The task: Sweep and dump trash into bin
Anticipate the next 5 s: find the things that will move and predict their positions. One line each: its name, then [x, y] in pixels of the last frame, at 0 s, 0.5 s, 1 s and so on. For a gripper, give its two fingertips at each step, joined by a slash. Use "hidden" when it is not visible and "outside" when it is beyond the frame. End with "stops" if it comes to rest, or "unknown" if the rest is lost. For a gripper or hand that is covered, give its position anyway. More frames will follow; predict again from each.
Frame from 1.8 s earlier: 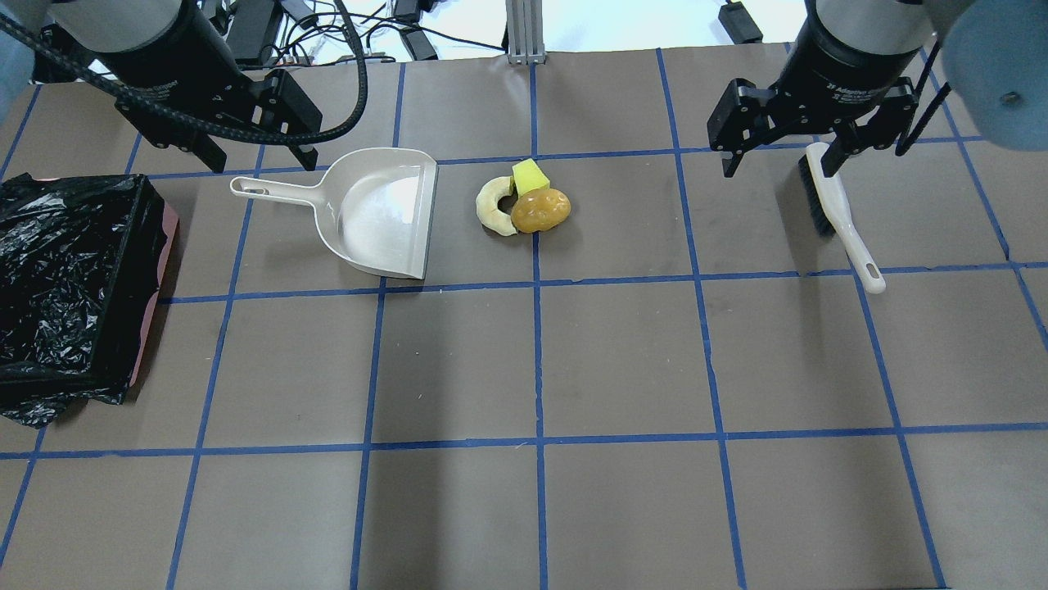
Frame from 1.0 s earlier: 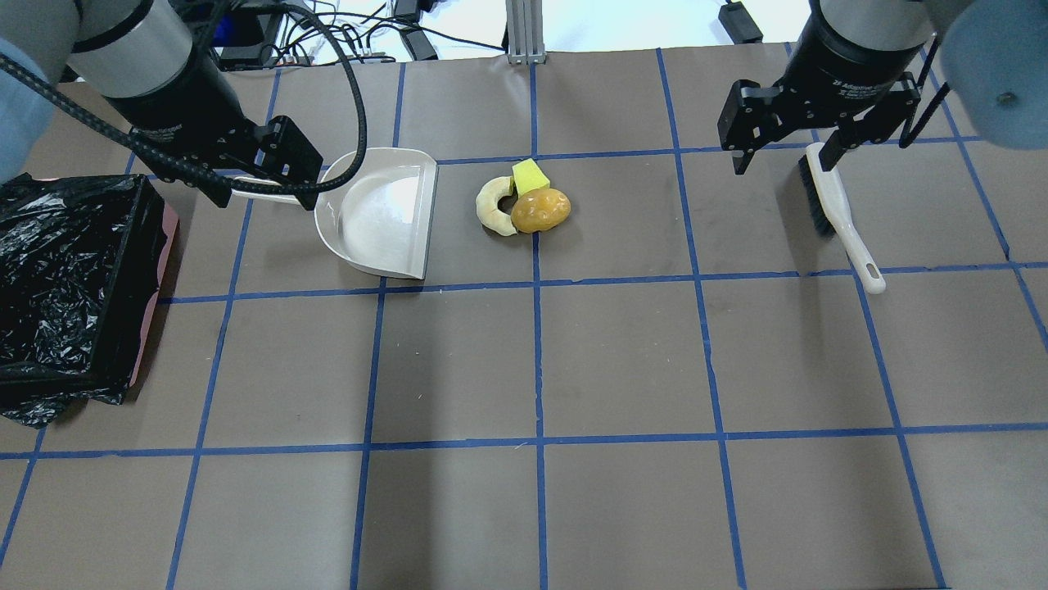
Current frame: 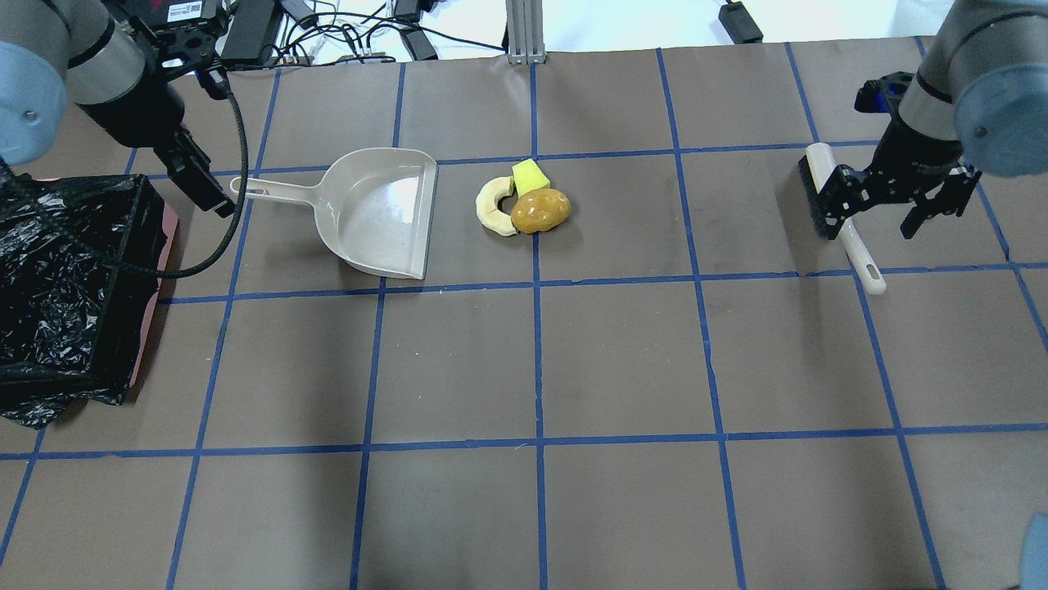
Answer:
white hand brush with black bristles: [837, 210] [837, 210] [837, 210] [837, 210] [839, 207] [842, 192] [797, 174] [737, 178] [686, 184] [644, 195] [613, 204]
robot's left gripper: [207, 170]/[233, 213] [223, 172]/[230, 217] [258, 149]/[259, 197] [281, 149]/[282, 196] [292, 169]/[291, 214] [296, 176]/[294, 220] [302, 181]/[298, 225] [308, 191]/[304, 234] [319, 196]/[315, 238] [323, 208]/[320, 232] [324, 218]/[323, 222]
robot's right gripper: [830, 232]/[901, 232] [832, 255]/[896, 252] [830, 266]/[892, 262] [833, 274]/[892, 270] [853, 275]/[876, 274] [861, 260]/[880, 258] [811, 240]/[831, 236] [735, 245]/[754, 241] [687, 249]/[706, 246] [652, 261]/[670, 258] [614, 272]/[632, 270]

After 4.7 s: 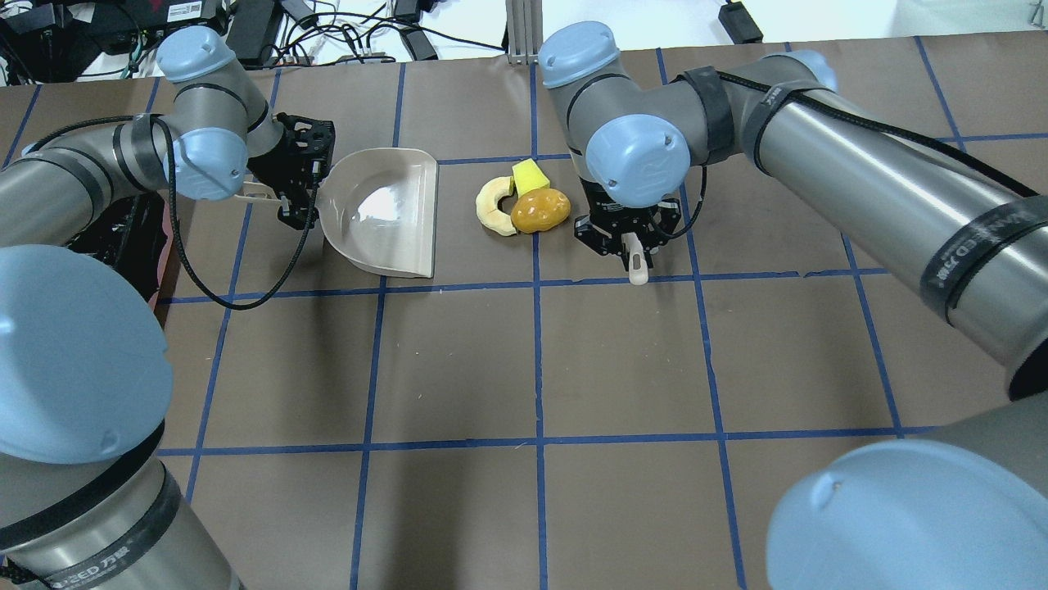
white hand brush with black bristles: [624, 202] [604, 207] [584, 212] [565, 215] [546, 212] [528, 213] [512, 215] [496, 217] [480, 219] [467, 221] [449, 221]
pale curved food piece: [495, 206] [495, 206] [495, 206] [495, 206] [490, 206] [482, 206] [470, 206] [457, 206] [446, 206] [439, 206] [423, 205]
orange-brown potato: [540, 210] [540, 210] [540, 210] [537, 211] [522, 215] [508, 217] [501, 218] hidden hidden hidden hidden
robot's right gripper: [633, 266]/[651, 264] [604, 276]/[622, 274] [596, 279]/[614, 278] [578, 282]/[595, 281] [555, 279]/[572, 279] [538, 281]/[555, 282] [526, 282]/[542, 284] [507, 282]/[524, 284] [491, 284]/[508, 286] [475, 287]/[491, 290] [457, 286]/[473, 288]

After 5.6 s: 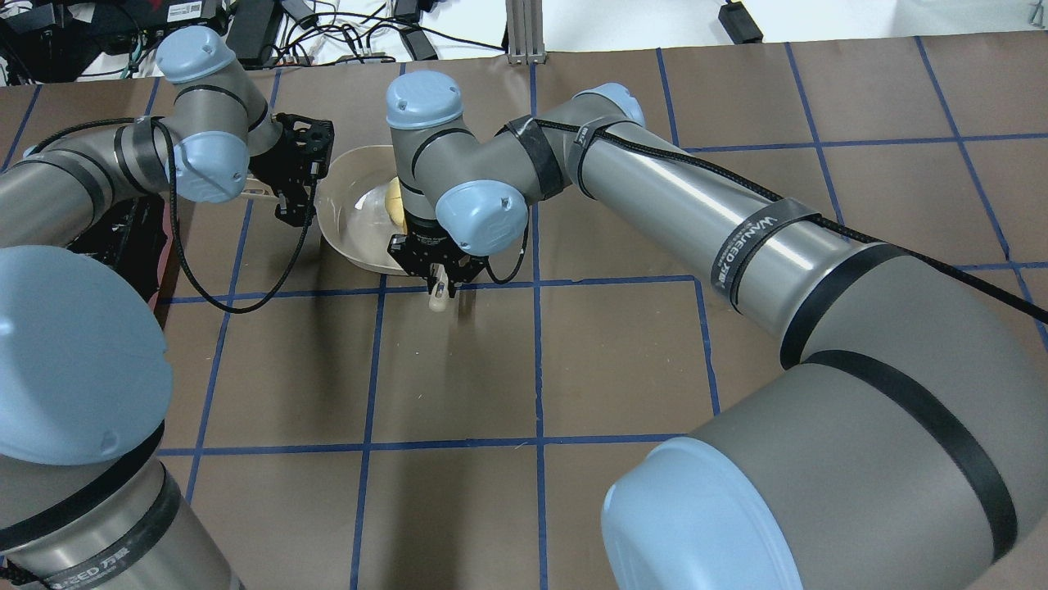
beige dustpan: [364, 206] [364, 206] [364, 206] [364, 206] [363, 206] [362, 206] [360, 201] [333, 187] [256, 185] [139, 199] [23, 213]
white hand brush with black bristles: [429, 225] [414, 227] [392, 229] [381, 229] [397, 227] [435, 221] [510, 213] [640, 206] [735, 205] [788, 207] [842, 208]
yellow sponge piece: hidden hidden hidden hidden hidden hidden [395, 189] [367, 172] [288, 169] [172, 183] [56, 198]
pale curved food piece: [404, 205] [387, 205] [364, 206] [353, 206] [354, 206] [355, 205] [354, 200] [326, 186] [246, 184] [127, 196] [8, 208]
orange-brown potato: hidden hidden hidden [363, 227] [366, 229] [373, 231] [377, 228] [351, 212] [271, 213] [150, 232] [28, 252]
robot's left gripper: [320, 214]/[320, 219] [320, 214]/[319, 219] [320, 214]/[319, 219] [321, 215]/[320, 220] [321, 216]/[320, 221] [321, 216]/[321, 220] [320, 212]/[320, 217] [298, 202]/[298, 206] [225, 191]/[224, 196] [101, 200]/[100, 205] outside
robot's right gripper: [436, 290]/[453, 293] [420, 291]/[437, 293] [394, 296]/[411, 298] [372, 291]/[389, 295] [397, 295]/[415, 297] [432, 295]/[450, 295] [503, 281]/[521, 282] [642, 279]/[661, 279] [769, 271]/[788, 271] [840, 268]/[858, 266] [864, 273]/[882, 271]

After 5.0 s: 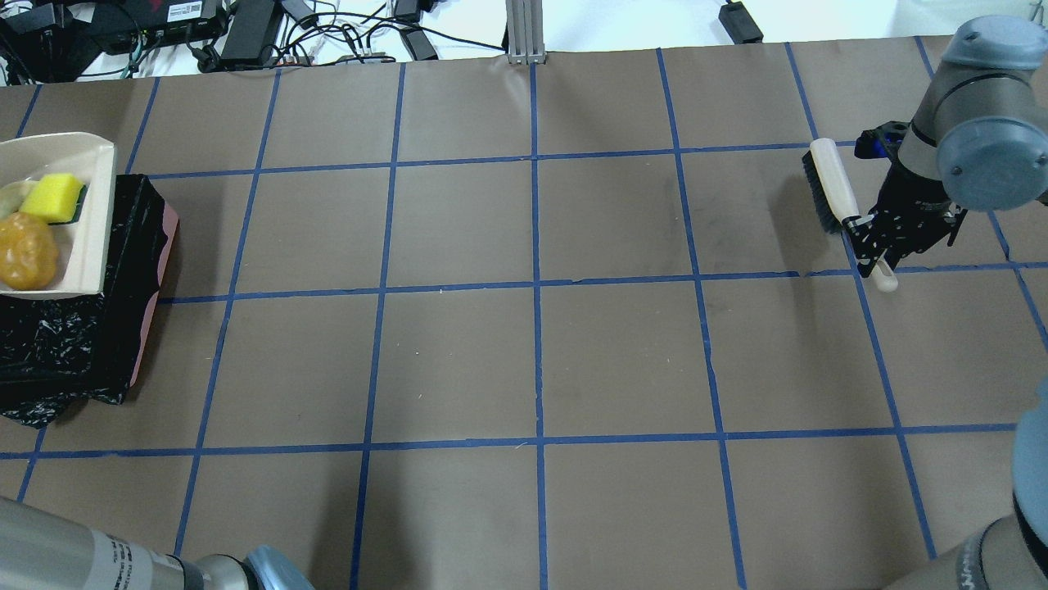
beige dustpan: [20, 213] [5, 272] [5, 279] [5, 285] [4, 282] [2, 275] hidden hidden hidden hidden hidden
yellow sponge piece: [52, 198] hidden hidden hidden hidden [2, 284] [34, 311] [21, 316] [21, 316] [21, 317] [38, 337]
pale curved food piece: [5, 208] hidden hidden hidden hidden hidden [3, 282] [3, 280] [1, 271] [20, 278] [78, 295]
orange-brown potato: [25, 252] hidden hidden hidden hidden hidden [71, 336] [87, 339] stops
robot's right gripper: [864, 273]/[882, 272] [863, 277]/[880, 276] [864, 279]/[881, 278] [865, 280]/[883, 278] [858, 279]/[890, 277] [855, 278]/[891, 276] [850, 237]/[903, 234] [851, 176]/[931, 172] [758, 146]/[848, 151] [726, 148]/[819, 157] [724, 147]/[818, 157]

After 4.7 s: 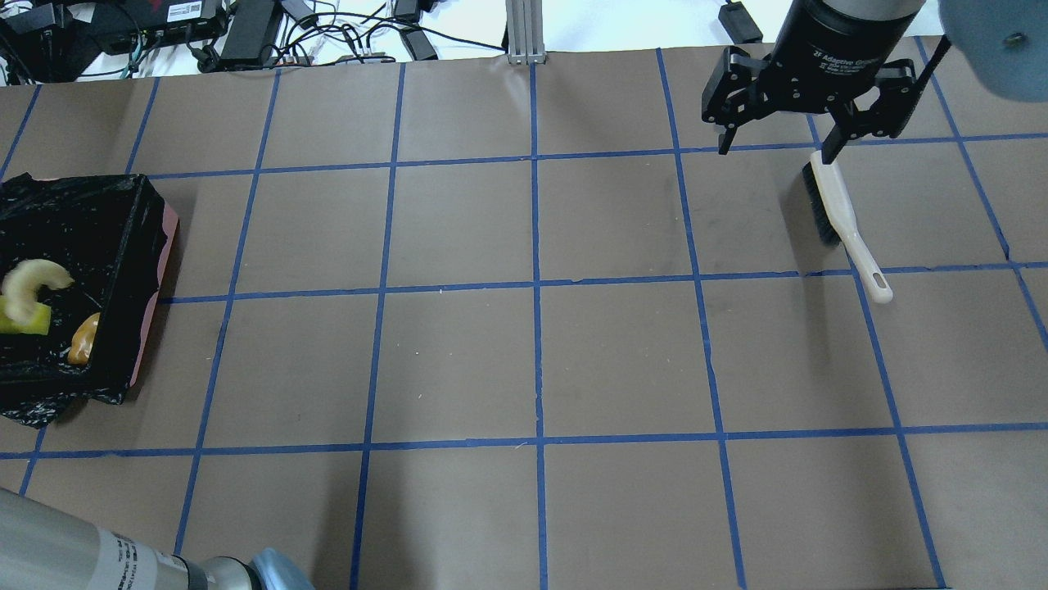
beige dustpan: hidden hidden [12, 241] [117, 201] [222, 167] [310, 178] [341, 186] [353, 193] [361, 198] stops
yellow sponge piece: [21, 318] [47, 347] [47, 347] [47, 347] [47, 347] hidden hidden hidden hidden hidden hidden
pale curved food piece: [34, 287] [103, 300] [103, 300] [103, 300] [103, 300] [103, 300] hidden hidden hidden hidden [103, 300]
robot's left gripper: outside outside outside [34, 183]/[31, 188] [181, 161]/[178, 166] [267, 186]/[265, 191] [304, 186]/[302, 190] [310, 195]/[308, 200] [316, 198]/[314, 203] [317, 185]/[310, 209] [289, 145]/[280, 191]

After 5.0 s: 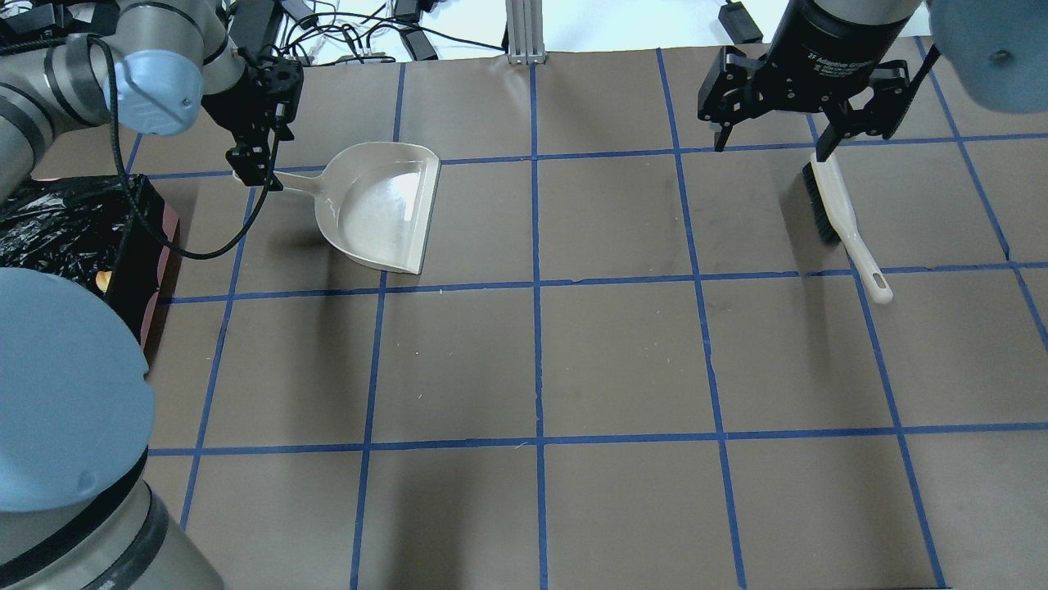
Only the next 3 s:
robot's left gripper: [288, 144]/[279, 190] [260, 107]/[270, 156] [242, 108]/[282, 143] [241, 107]/[300, 126] [226, 123]/[291, 142] [282, 128]/[350, 149] [276, 131]/[347, 154]

